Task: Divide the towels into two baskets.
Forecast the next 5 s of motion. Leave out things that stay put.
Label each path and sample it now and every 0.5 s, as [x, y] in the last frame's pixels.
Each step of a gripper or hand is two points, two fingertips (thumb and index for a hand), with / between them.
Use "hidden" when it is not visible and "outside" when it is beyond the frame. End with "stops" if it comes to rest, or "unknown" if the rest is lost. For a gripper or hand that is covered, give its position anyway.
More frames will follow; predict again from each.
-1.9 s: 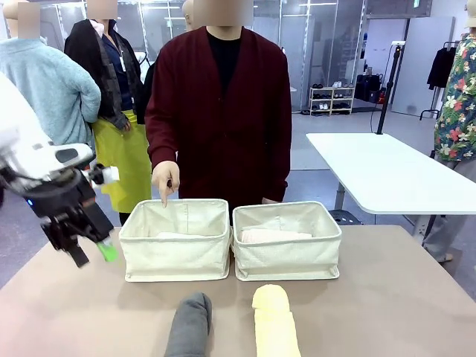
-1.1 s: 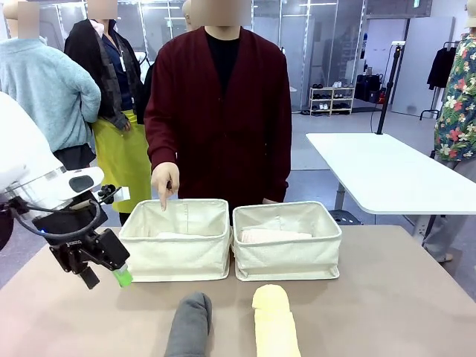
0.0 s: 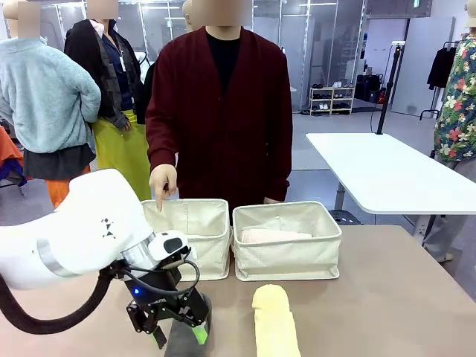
rolled gray towel: [189, 329] [189, 329] [196, 331] [199, 325] [197, 316] [166, 311] [126, 293] [131, 258] [148, 221] [156, 224] [163, 226]
hand on the left: [172, 194]/[160, 211] [173, 193]/[160, 211] [172, 194]/[158, 212] [172, 194]/[159, 212] [172, 193]/[159, 211] [173, 193]/[160, 211] [174, 193]/[160, 211] [174, 193]/[161, 211] [174, 193]/[162, 210] [179, 196]/[169, 211] [184, 199]/[176, 212]
robot's left gripper: [204, 340]/[166, 344] [211, 337]/[175, 341] [204, 339]/[197, 340] [201, 335]/[201, 335] [209, 312]/[195, 314] [185, 301]/[171, 300] [130, 291]/[125, 278] [130, 292]/[126, 278] [152, 228]/[154, 216] [165, 211]/[169, 202] [168, 215]/[172, 203]

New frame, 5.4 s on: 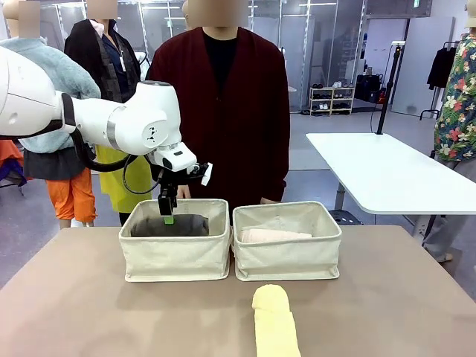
hand on the left: [188, 202]/[181, 213] outside outside outside outside outside outside outside [198, 210]/[191, 221] [203, 207]/[196, 219] [201, 204]/[195, 216]
hand on the right: [260, 210]/[266, 222] [260, 210]/[266, 222] [260, 210]/[266, 221] [261, 210]/[267, 221] [262, 209]/[268, 220] [262, 208]/[268, 220] [263, 209]/[269, 220] [267, 209]/[273, 220] [268, 205]/[276, 213] [285, 187]/[295, 199] [286, 190]/[299, 206]
robot's left gripper: [170, 220]/[174, 205] [167, 227]/[169, 208] [169, 227]/[173, 208] [169, 226]/[173, 207] [147, 211]/[145, 196] [88, 202]/[90, 201] [8, 216]/[24, 227] outside/[1, 255] outside/[3, 250] stops

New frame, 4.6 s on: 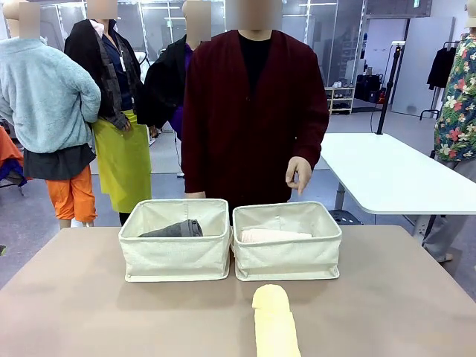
rolled yellow towel: [275, 325] [275, 325] [275, 325] [275, 325] [275, 325] [275, 325] [268, 327] [267, 327] [286, 320] [350, 308] [371, 315]
hand on the left: [204, 207]/[197, 218] [201, 203]/[194, 215] [199, 202]/[192, 213] [186, 206]/[179, 217] outside outside outside [181, 212]/[174, 223] [182, 211]/[175, 222] stops
hand on the right: [289, 183]/[300, 196] [286, 192]/[298, 209] [280, 191]/[292, 209] [273, 194]/[287, 212] [269, 196]/[284, 213] [267, 196]/[282, 213] [269, 196]/[283, 213] stops
robot's right gripper: outside outside [412, 274]/[407, 244] [346, 277]/[326, 251] [308, 306]/[280, 288] [294, 330]/[263, 314] [266, 336]/[262, 334] [263, 336]/[259, 335] [281, 321]/[267, 320] [338, 298]/[328, 306] [350, 312]/[354, 327]

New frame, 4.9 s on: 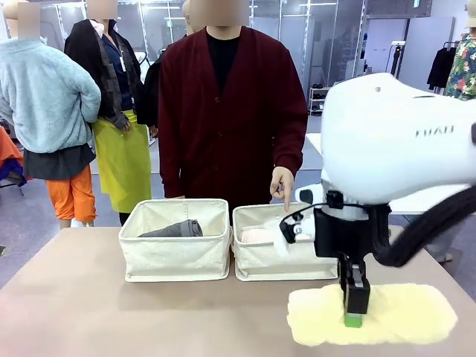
rolled yellow towel: [370, 315] [375, 315] [359, 280] [324, 222] [296, 206] [294, 218] [291, 237] [290, 245] stops
hand on the right: [271, 193]/[286, 211] [271, 193]/[286, 210] [271, 193]/[286, 210] [271, 193]/[285, 210] [270, 191]/[282, 206] [269, 193]/[280, 202] [264, 188]/[266, 199] [269, 204]/[274, 215] [253, 209]/[258, 220] [255, 212]/[260, 223] [258, 212]/[264, 223]
robot's right gripper: [347, 313]/[349, 327] [352, 312]/[357, 328] [339, 280]/[344, 294] [311, 212]/[314, 221] [287, 204]/[288, 211] [287, 212]/[286, 221] [287, 211]/[284, 223] [292, 202]/[288, 217] [289, 206]/[285, 220] [289, 204]/[285, 219] [294, 191]/[290, 205]

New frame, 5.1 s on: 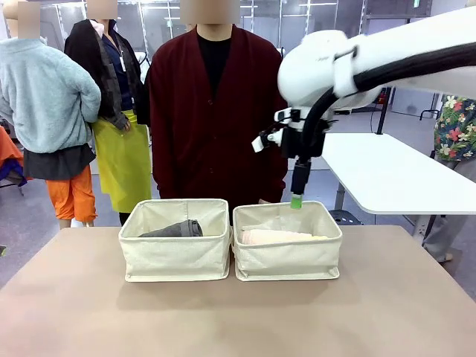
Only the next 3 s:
robot's right gripper: [298, 193]/[293, 205] [348, 214]/[340, 220] [411, 230]/[413, 222] [459, 249]/[475, 229] [473, 257]/outside outside outside

